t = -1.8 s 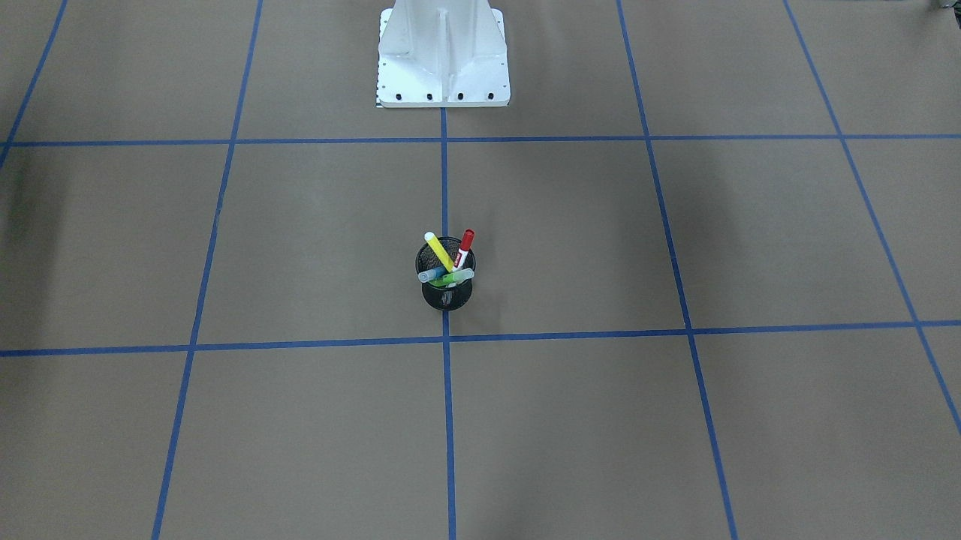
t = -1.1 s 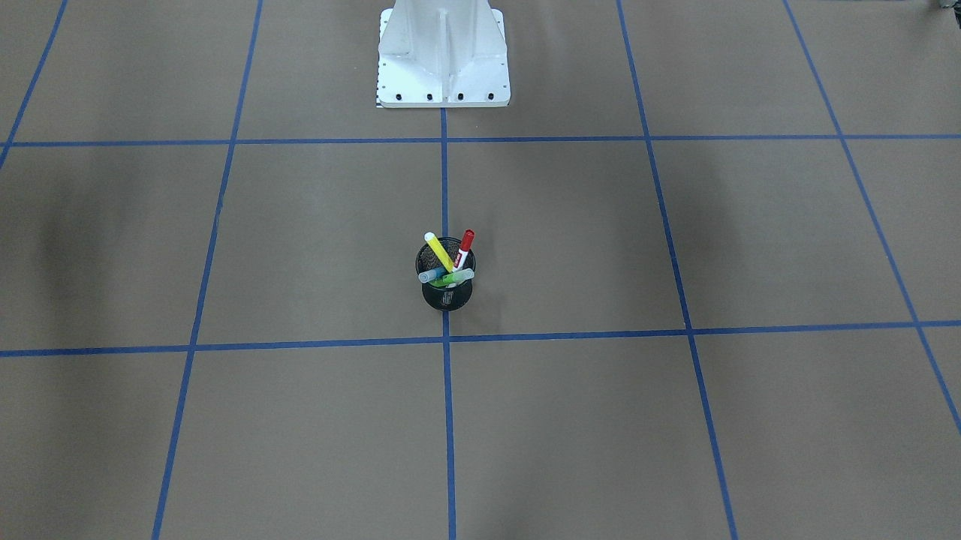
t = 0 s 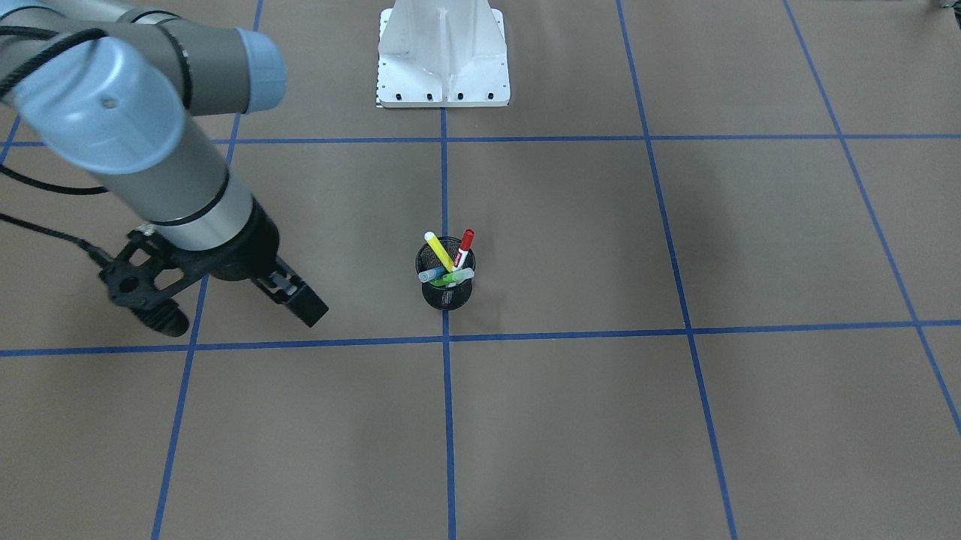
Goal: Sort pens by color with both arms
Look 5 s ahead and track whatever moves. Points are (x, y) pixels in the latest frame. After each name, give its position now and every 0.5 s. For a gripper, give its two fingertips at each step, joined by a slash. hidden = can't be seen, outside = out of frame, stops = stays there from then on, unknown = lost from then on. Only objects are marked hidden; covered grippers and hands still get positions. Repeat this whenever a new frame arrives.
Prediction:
robot's right gripper: (309, 320)/(260, 278) (397, 283)/(352, 240) (420, 270)/(369, 237) (433, 259)/(377, 237) (441, 275)/(391, 260) (443, 281)/(399, 268) (438, 281)/(402, 270) (438, 286)/(407, 277) (448, 285)/(419, 277) (445, 278)/(421, 272) (444, 271)/(428, 267)

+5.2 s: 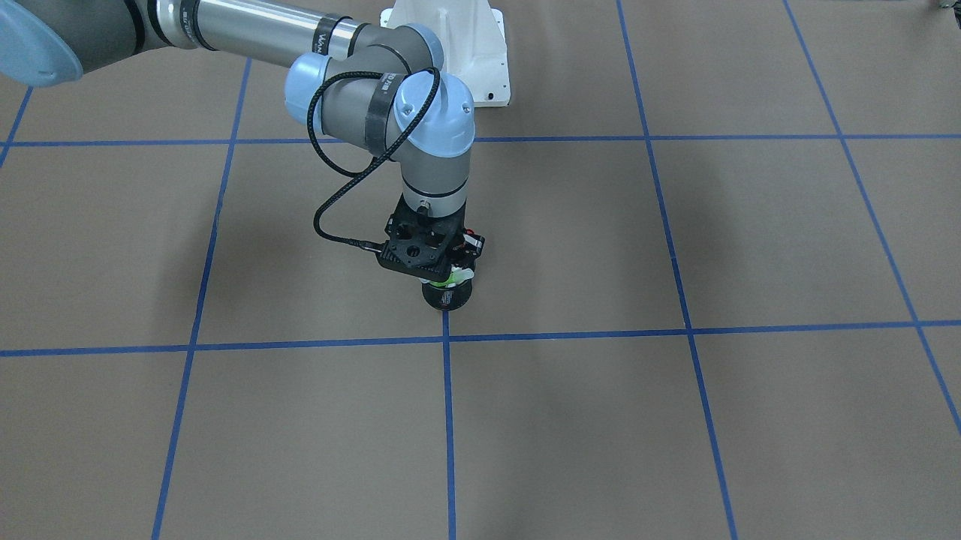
robot's left gripper: outside outside outside outside outside outside outside outside outside (883, 244)/(831, 254) (712, 231)/(663, 241)
robot's right gripper: (443, 271)/(427, 267) (439, 274)/(419, 268) (437, 276)/(420, 271) (431, 281)/(413, 276) (431, 282)/(415, 277) (431, 281)/(418, 277) (431, 281)/(418, 277) (431, 281)/(421, 278) (431, 285)/(420, 282) (412, 273)/(401, 269) (309, 275)/(297, 270)

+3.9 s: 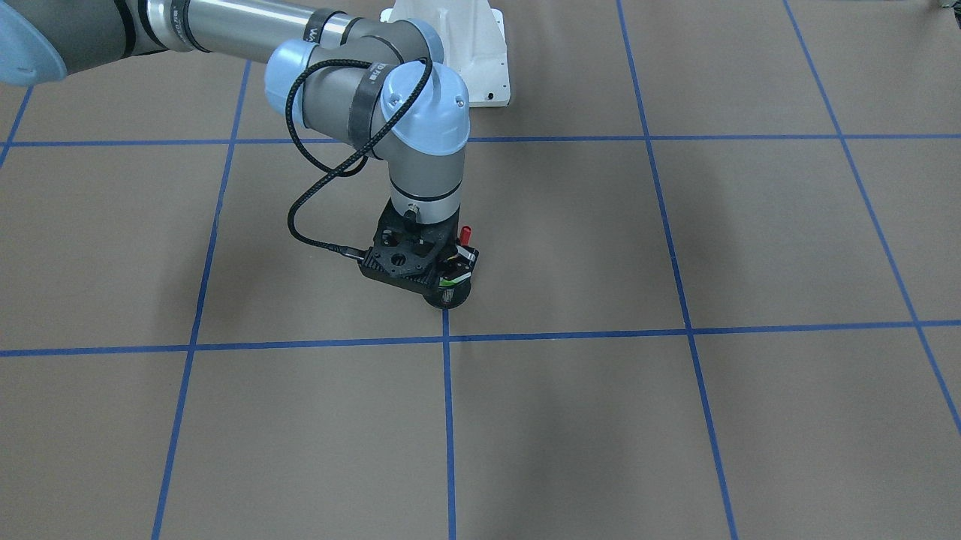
blue pen: hidden hidden hidden (191, 276) (144, 300) (183, 314) (222, 328) (257, 339) (280, 338) (302, 338) (298, 344)
robot's left gripper: outside (902, 247)/(850, 256) (731, 232)/(682, 243) (590, 227)/(545, 235) (511, 213)/(466, 218) (478, 215)/(440, 218) (474, 230)/(443, 232) (474, 236)/(450, 238) (468, 240)/(458, 241) (464, 235)/(456, 235) (478, 191)/(468, 191)
robot's right gripper: (431, 284)/(421, 281) (417, 276)/(405, 272) (331, 272)/(318, 267) (132, 290)/(118, 284) (109, 336)/(94, 332) (168, 347)/(155, 346) (215, 365)/(202, 364) (256, 372)/(243, 371) (293, 364)/(281, 364) (304, 356)/(291, 356) (305, 366)/(261, 367)

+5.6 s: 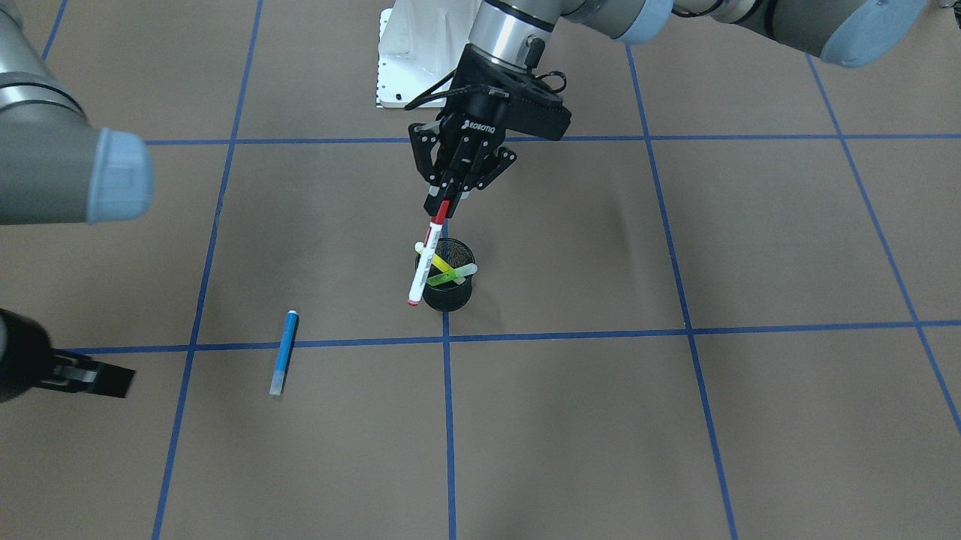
red and white marker: (428, 253) (359, 346) (353, 370) (354, 387) (354, 404) stops
robot's left gripper: (442, 216)/(430, 215) (367, 305)/(353, 305) (371, 356)/(357, 357) (361, 350)/(338, 351) (391, 305)/(316, 295) (523, 278)/(452, 267) (671, 259)/(606, 255) (826, 257)/(766, 254) (943, 273)/(882, 268) outside outside
robot's right gripper: (123, 382)/(38, 366) outside outside outside outside outside (163, 311)/(93, 281) (305, 295)/(251, 263) (386, 269)/(318, 268) (441, 238)/(379, 254) (461, 240)/(407, 265)

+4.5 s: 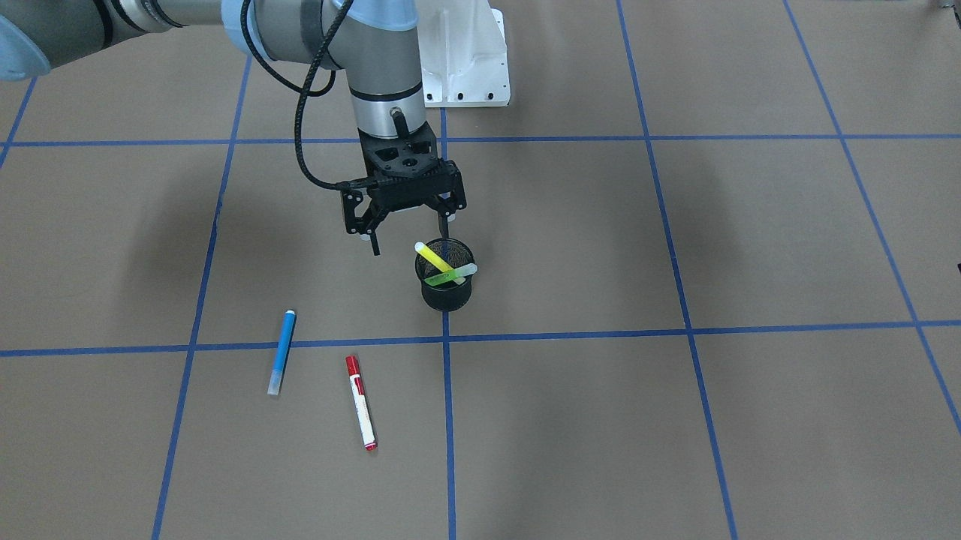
robot's right gripper: (440, 239)/(377, 254) (460, 239)/(406, 264) (484, 258)/(438, 284) (481, 267)/(442, 289) (483, 267)/(447, 287) (479, 269)/(446, 288) (477, 275)/(452, 290) (478, 277)/(453, 292) (473, 280)/(452, 294) (467, 285)/(459, 290) (469, 286)/(461, 291)

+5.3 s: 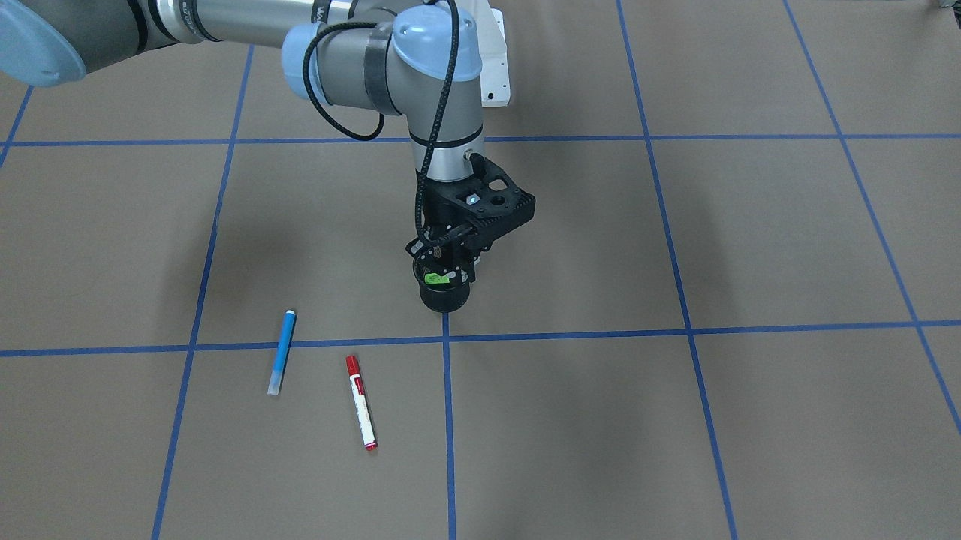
green pen: (444, 278) (429, 264) (396, 306) (361, 353) (338, 391) (359, 388) (381, 384) (404, 388) (429, 401) (452, 410) (458, 410)
yellow pen: hidden (438, 267) (438, 267) (438, 267) (438, 267) (438, 266) (437, 266) (440, 266) (447, 268) (460, 270) (465, 319)
black mesh pen cup: (443, 276) (443, 276) (443, 276) (443, 276) (443, 276) (443, 276) (443, 276) (445, 279) (448, 285) (456, 293) hidden
robot's left gripper: outside (913, 268)/(859, 284) (689, 242)/(636, 271) (526, 226)/(472, 262) (449, 232)/(400, 267) (436, 226)/(395, 256) (429, 241)/(404, 259) (432, 248)/(412, 263) (429, 255)/(420, 261) (453, 246)/(444, 251) (467, 243)/(456, 248)
robot's right gripper: (468, 281)/(459, 286) (452, 261)/(440, 267) (321, 335)/(305, 337) (282, 400)/(269, 399) (323, 431)/(310, 432) (330, 435)/(318, 436) (369, 421)/(358, 423) (394, 404)/(382, 406) (402, 401)/(377, 404) (372, 425)/(311, 428) (240, 462)/(174, 452)

